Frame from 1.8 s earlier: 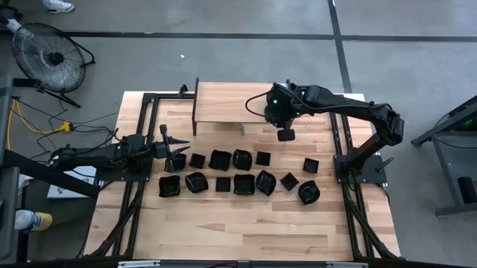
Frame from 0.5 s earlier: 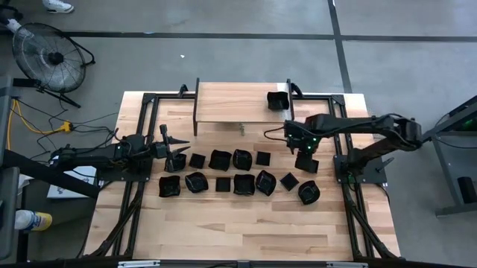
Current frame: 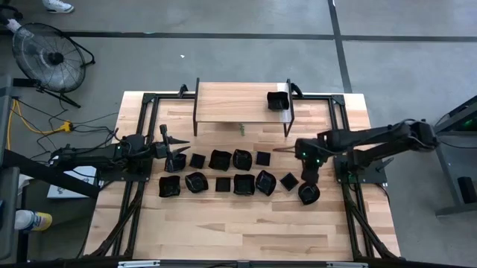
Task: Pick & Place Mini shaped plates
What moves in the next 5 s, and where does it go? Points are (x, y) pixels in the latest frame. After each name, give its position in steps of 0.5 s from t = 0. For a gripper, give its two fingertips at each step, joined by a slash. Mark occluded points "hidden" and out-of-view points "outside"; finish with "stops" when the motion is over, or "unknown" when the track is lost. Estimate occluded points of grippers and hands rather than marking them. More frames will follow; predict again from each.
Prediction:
small black square plate: hidden hidden hidden hidden hidden hidden hidden hidden (282, 148) (260, 125) (246, 110)
robot's right gripper: (304, 170)/(305, 168) (303, 172)/(303, 168) (304, 179)/(308, 171) (306, 177)/(309, 169) (307, 173)/(309, 166) (308, 171)/(309, 167) (308, 170)/(308, 170) (301, 169)/(301, 169) (286, 150)/(286, 150) (257, 131)/(257, 131) (242, 117)/(242, 117)

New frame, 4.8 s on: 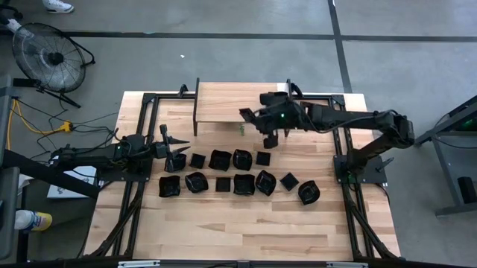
small black square plate: (247, 115) (244, 104) (244, 96) (248, 98) (250, 99) hidden hidden hidden hidden hidden (251, 103)
robot's right gripper: (249, 120)/(249, 120) (240, 109)/(240, 109) (242, 104)/(242, 104) (246, 105)/(246, 105) (248, 106)/(248, 106) (248, 105)/(248, 105) (249, 107)/(249, 107) (250, 109)/(250, 109) (249, 111)/(249, 108) (251, 107)/(251, 103) (273, 118)/(273, 115)

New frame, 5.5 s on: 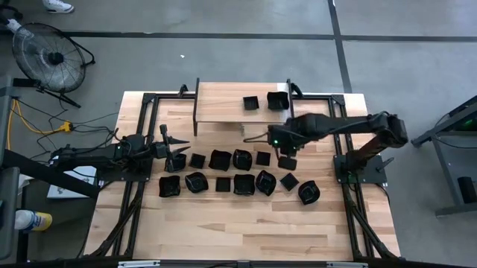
black leaf-shaped plate: (309, 192) (309, 192) (309, 192) (309, 192) (309, 192) (307, 193) (305, 193) (297, 193) (288, 185) (277, 167) (266, 159)
robot's right gripper: (283, 150)/(284, 147) (299, 172)/(299, 169) (313, 187)/(313, 184) (308, 185)/(307, 181) (307, 188)/(306, 181) (308, 186)/(307, 182) (308, 186)/(308, 185) (309, 188)/(309, 188) (291, 176)/(291, 176) (281, 157)/(281, 157) (271, 157)/(271, 157)

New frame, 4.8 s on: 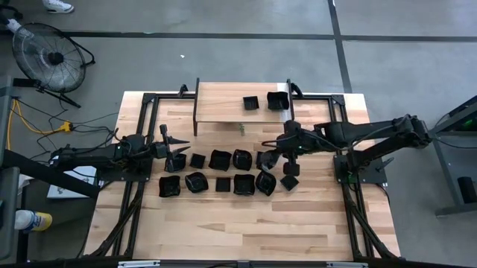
black leaf-shaped plate: (270, 159) (260, 159) (250, 160) (248, 149) (242, 144) (241, 135) (241, 130) (241, 127) (240, 129) (235, 125) (225, 109)
robot's left gripper: (190, 143)/(190, 147) (190, 143)/(190, 147) (189, 142)/(190, 146) (193, 139)/(194, 144) (203, 141)/(203, 145) (222, 135)/(223, 139) (234, 128)/(236, 132) (235, 125)/(235, 127) (235, 127)/(235, 127) (230, 117)/(230, 117) (216, 102)/(216, 102)
robot's right gripper: (274, 152)/(274, 152) (266, 159)/(266, 159) (260, 153)/(260, 153) (259, 141)/(259, 141) (251, 138)/(251, 138) (250, 128)/(250, 128) (251, 124)/(251, 124) (252, 124)/(252, 124) (249, 130)/(252, 126) (265, 131)/(273, 123) (272, 137)/(280, 129)

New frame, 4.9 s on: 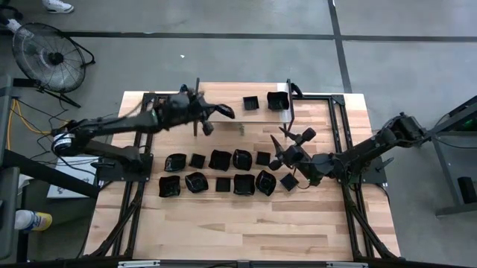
black leaf-shaped plate: (225, 111) (222, 101) (219, 92) (217, 95) stops
robot's left gripper: (219, 106)/(219, 106) (209, 88)/(209, 88) (214, 90)/(214, 90) (210, 93)/(210, 93) (211, 95)/(211, 95) (214, 96)/(214, 96) (213, 95)/(214, 96) (213, 95)/(215, 96) (211, 90)/(214, 92) (211, 83)/(212, 87) (215, 94)/(216, 99)
robot's right gripper: (271, 136)/(279, 128) (273, 139)/(281, 132) (274, 139)/(281, 132) (273, 141)/(281, 133) (273, 141)/(280, 133) (273, 141)/(280, 134) (273, 141)/(280, 134) (273, 141)/(280, 134) (273, 141)/(280, 134) (274, 144)/(281, 136) (278, 145)/(286, 137)

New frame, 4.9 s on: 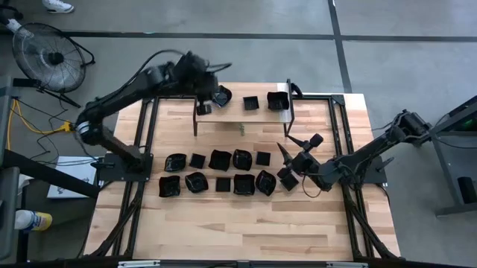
small black square plate: (289, 182) (289, 182) (289, 182) (289, 182) (289, 182) (289, 182) (290, 181) (290, 180) (289, 178) (287, 176) (281, 168)
robot's left gripper: (216, 87)/(217, 92) (207, 124)/(207, 130) (205, 143)/(205, 149) stops
robot's right gripper: (278, 143)/(285, 136) (282, 171)/(284, 162) (298, 195)/(296, 186) (293, 197)/(291, 188) (295, 193)/(292, 185) (294, 190)/(291, 184) (293, 189)/(290, 184) (292, 188)/(291, 185) (293, 187)/(292, 187) (291, 188)/(291, 188) (284, 175)/(284, 175)

